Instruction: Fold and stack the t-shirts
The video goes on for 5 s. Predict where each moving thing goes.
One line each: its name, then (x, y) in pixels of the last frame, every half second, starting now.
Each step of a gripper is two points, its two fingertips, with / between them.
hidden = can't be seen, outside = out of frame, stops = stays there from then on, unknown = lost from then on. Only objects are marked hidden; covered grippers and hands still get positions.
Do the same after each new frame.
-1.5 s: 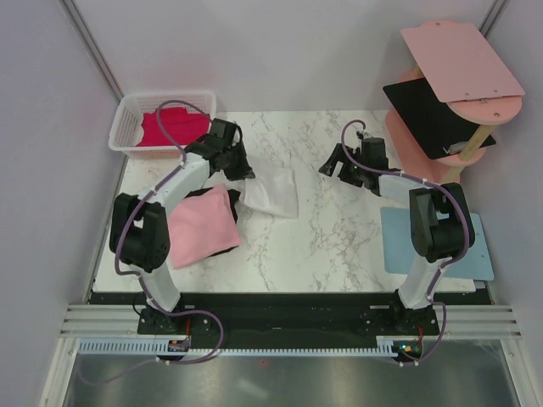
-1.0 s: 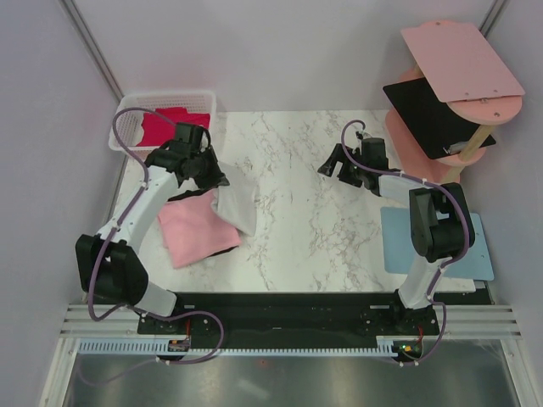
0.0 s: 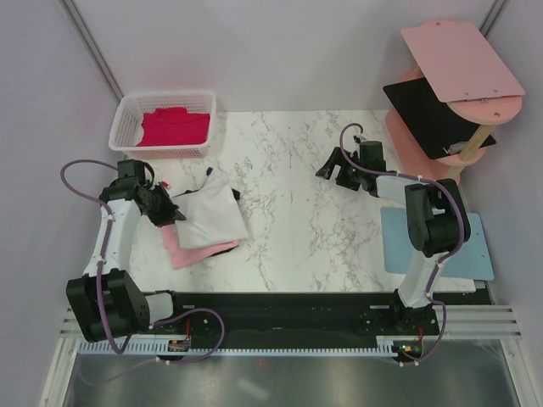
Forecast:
white t-shirt: (210, 217) (202, 221) (196, 225) stops
robot's left gripper: (183, 218)/(183, 218) (171, 227)/(171, 227) (154, 220)/(176, 204) (176, 232)/(195, 218) (157, 226)/(179, 212) (150, 229)/(170, 218) (159, 221)/(159, 221) (155, 213)/(155, 213) (154, 213)/(154, 213) (152, 216)/(158, 212) (149, 215)/(159, 209)
robot's right gripper: (318, 174)/(336, 182) (317, 175)/(336, 182) (317, 176)/(335, 183) (293, 181)/(312, 185) (235, 224)/(252, 221) (228, 230)/(241, 228) (229, 233)/(229, 233) (217, 225)/(217, 225) (222, 255)/(222, 255) (224, 247)/(237, 243) (215, 213)/(228, 209)

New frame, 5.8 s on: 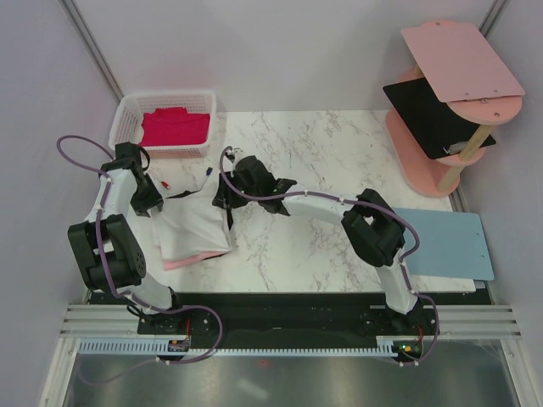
white t-shirt: (193, 225) (193, 225) (193, 225) (195, 223) (195, 223) (195, 223) (195, 223) (178, 224) (146, 226) (134, 227) (136, 228)
pink t-shirt: (195, 230) (195, 230) (195, 230) (195, 230) (195, 230) (195, 230) (195, 230) (177, 231) (145, 232) (133, 232) (134, 233)
black t-shirt: (202, 224) (202, 224) (202, 224) (202, 224) (202, 224) (202, 224) (202, 224) (187, 226) (159, 230) (148, 231) (148, 231)
robot's left gripper: (149, 215)/(159, 210) (149, 215)/(159, 210) (149, 215)/(159, 210) (149, 215)/(159, 210) (144, 201)/(161, 192) (239, 198)/(239, 198) (241, 224)/(241, 224) (212, 235)/(212, 235) (178, 240)/(178, 240) (166, 226)/(170, 225) (184, 176)/(211, 168)
robot's right gripper: (214, 202)/(223, 200) (219, 205)/(222, 204) (222, 197)/(222, 197) (226, 191)/(226, 191) (236, 188)/(260, 184) (272, 172)/(297, 173) (288, 174)/(312, 177) (292, 175)/(315, 179) (290, 178)/(312, 183) (293, 180)/(315, 185) (304, 178)/(327, 181)

